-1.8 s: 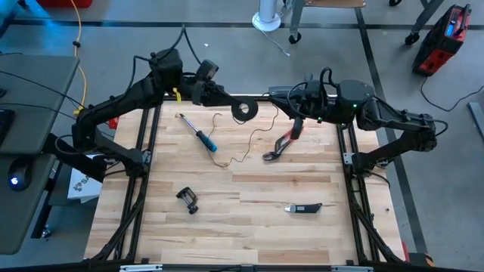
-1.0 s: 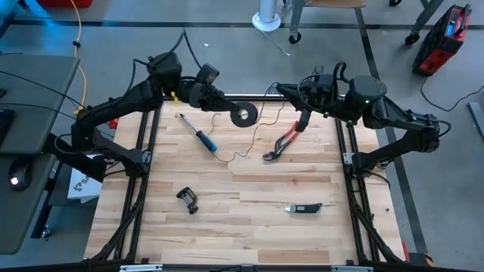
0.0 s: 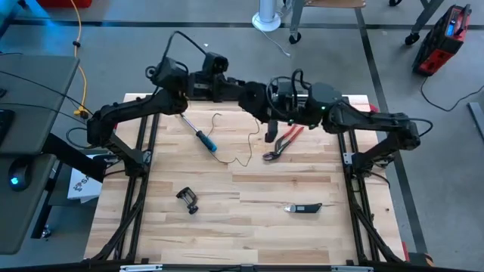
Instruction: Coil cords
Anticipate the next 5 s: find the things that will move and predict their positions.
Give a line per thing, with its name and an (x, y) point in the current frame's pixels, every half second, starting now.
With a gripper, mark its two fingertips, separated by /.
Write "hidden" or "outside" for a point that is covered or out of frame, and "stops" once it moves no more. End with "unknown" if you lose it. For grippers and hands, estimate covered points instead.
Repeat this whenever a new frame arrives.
black wire spool: (254, 98) (238, 74) (227, 70) (222, 71) (226, 74) (230, 78) (233, 81) (234, 81) (228, 79) (210, 78) (210, 97)
thin brown cord: (234, 140) (233, 133) (229, 132) (222, 132) (221, 132) (224, 133) (225, 134) (225, 135) (224, 135) (227, 135) (231, 136)
robot's left gripper: (247, 90)/(247, 90) (229, 59)/(229, 59) (215, 67)/(215, 67) (214, 70)/(214, 70) (215, 68)/(215, 68) (220, 75)/(220, 75) (224, 77)/(224, 77) (225, 79)/(225, 79) (221, 75)/(221, 75) (202, 75)/(202, 75) (201, 97)/(201, 97)
robot's right gripper: (239, 102)/(239, 102) (237, 107)/(237, 107) (239, 108)/(239, 108) (231, 119)/(234, 106) (215, 117)/(220, 104) (210, 117)/(215, 105) (210, 118)/(213, 109) (211, 115)/(213, 110) (214, 126)/(214, 126) (237, 144)/(237, 144) (255, 126)/(255, 126)

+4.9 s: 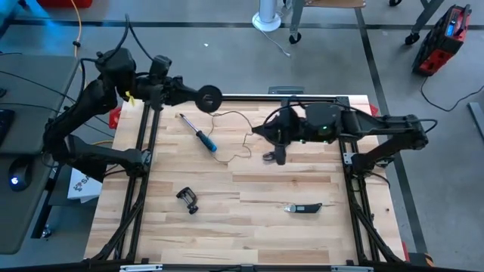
black wire spool: (209, 99) (214, 91) (219, 83) (225, 76) stops
thin brown cord: (232, 136) (229, 135) (225, 135) stops
robot's left gripper: (202, 95)/(202, 95) (213, 95)/(213, 95) (210, 77)/(210, 77) (214, 72)/(214, 72) stops
robot's right gripper: (252, 130)/(252, 130) (257, 124)/(257, 124) (233, 115)/(235, 108) (212, 122)/(216, 111) (212, 120)/(216, 110) (212, 116)/(214, 112) (212, 116)/(215, 109) (213, 113)/(214, 112) (212, 116)/(214, 109) stops

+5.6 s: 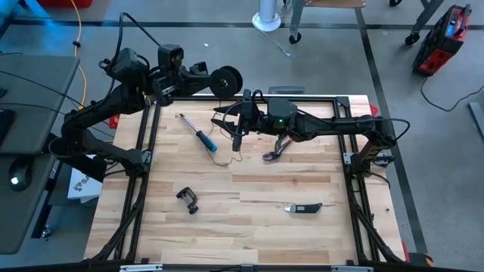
black wire spool: (226, 82) (225, 82) (225, 78) (212, 73) (212, 94) (228, 115) (240, 128) (251, 135) (257, 134) (249, 99) (236, 72)
thin brown cord: (224, 138) (223, 138) (222, 137) (224, 133) (229, 132) (231, 137) (232, 140) (232, 143) (232, 143) (229, 135) (234, 125)
robot's left gripper: (216, 79)/(216, 79) (216, 79)/(216, 79) (215, 75)/(215, 75) (202, 67)/(202, 67) (205, 88)/(205, 88) (221, 112)/(221, 112) (235, 132)/(235, 132) (237, 143)/(237, 143) (252, 129)/(252, 129) (239, 95)/(239, 95) (224, 69)/(224, 69)
robot's right gripper: (211, 119)/(214, 109) (212, 118)/(214, 111) (212, 117)/(212, 117) (229, 127)/(229, 127) (247, 118)/(247, 118) (250, 116)/(250, 116) (256, 132)/(256, 132) (260, 131)/(260, 131) (246, 130)/(246, 130) (243, 123)/(243, 123) (222, 121)/(222, 121)

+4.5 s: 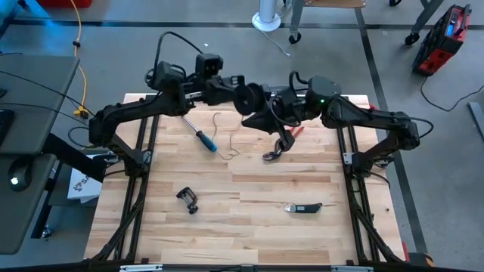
black wire spool: (249, 99) (236, 72) (208, 43) (191, 41) (202, 55) (208, 61) (209, 62) (206, 61) (205, 62) (214, 69) (215, 70)
thin brown cord: (229, 135) (234, 125) (225, 114) (210, 112) (218, 120) (221, 122) (220, 122) (216, 121) (216, 122) (219, 127) (219, 128)
robot's left gripper: (239, 95)/(239, 95) (224, 69)/(224, 69) (199, 45)/(199, 45) (183, 40)/(183, 40) (186, 59)/(186, 59) (194, 63)/(194, 63) (200, 62)/(200, 62) (196, 62)/(196, 62) (195, 63)/(195, 63) (203, 70)/(203, 70) (204, 70)/(204, 70)
robot's right gripper: (243, 123)/(243, 123) (222, 121)/(222, 121) (222, 121)/(221, 118) (231, 109)/(232, 98) (248, 102)/(252, 91) (230, 112)/(232, 101) (219, 111)/(222, 101) (216, 118)/(217, 107) (211, 118)/(212, 107) (210, 121)/(211, 111) (211, 119)/(211, 114)

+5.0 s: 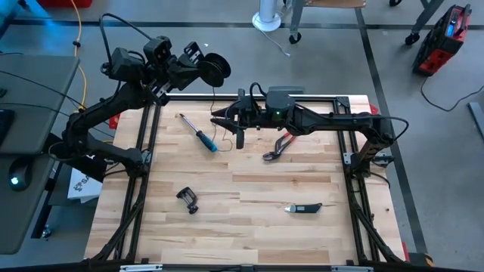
black wire spool: (215, 70) (213, 63) (205, 80) (212, 94) (213, 84) (215, 74) (213, 89) (219, 124) (229, 134) stops
thin brown cord: (219, 128) (216, 123) (227, 122) (231, 126) (232, 126) (232, 127) (236, 129) (241, 129) (235, 135) (231, 138) (229, 140)
robot's left gripper: (204, 70)/(204, 70) (202, 63)/(202, 63) (195, 78)/(195, 78) (205, 91)/(205, 91) (204, 83)/(204, 83) (207, 70)/(207, 70) (206, 86)/(206, 86) (213, 117)/(213, 117) (223, 129)/(223, 129) (225, 128)/(225, 128) (220, 129)/(220, 129)
robot's right gripper: (211, 119)/(211, 114) (213, 136)/(213, 136) (237, 131)/(237, 131) (244, 120)/(244, 120) (244, 122)/(244, 122) (242, 130)/(242, 130) (249, 129)/(249, 129) (255, 113)/(255, 113) (236, 111)/(236, 111) (234, 111)/(234, 111) (225, 112)/(225, 112)

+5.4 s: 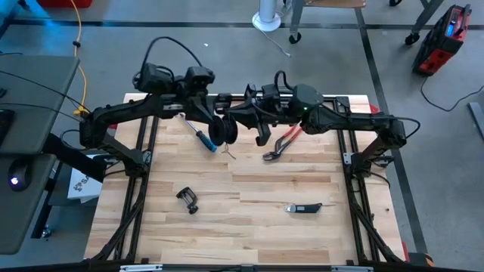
black wire spool: (223, 130) (223, 107) (220, 100) (217, 93) (215, 90) (215, 90) (215, 91) (215, 90) (215, 87) (212, 90) (215, 99)
thin brown cord: (227, 142) (227, 138) (225, 135) (223, 132) (222, 131) (223, 132) (223, 133) (225, 133) (227, 134) (238, 133) (250, 133)
robot's left gripper: (214, 123)/(214, 123) (213, 102)/(213, 102) (206, 86)/(206, 86) (198, 86)/(198, 86) (202, 87)/(202, 87) (202, 89)/(202, 89) (202, 89)/(202, 89) (206, 89)/(206, 89) (203, 77)/(203, 77) (200, 91)/(199, 91) (208, 87)/(208, 87)
robot's right gripper: (224, 111)/(224, 111) (223, 112)/(223, 110) (221, 127)/(220, 120) (224, 117)/(226, 108) (218, 121)/(220, 113) (216, 124)/(218, 116) (216, 122)/(217, 118) (216, 122)/(217, 120) (221, 136)/(221, 136) (245, 127)/(245, 127) (256, 121)/(256, 121)

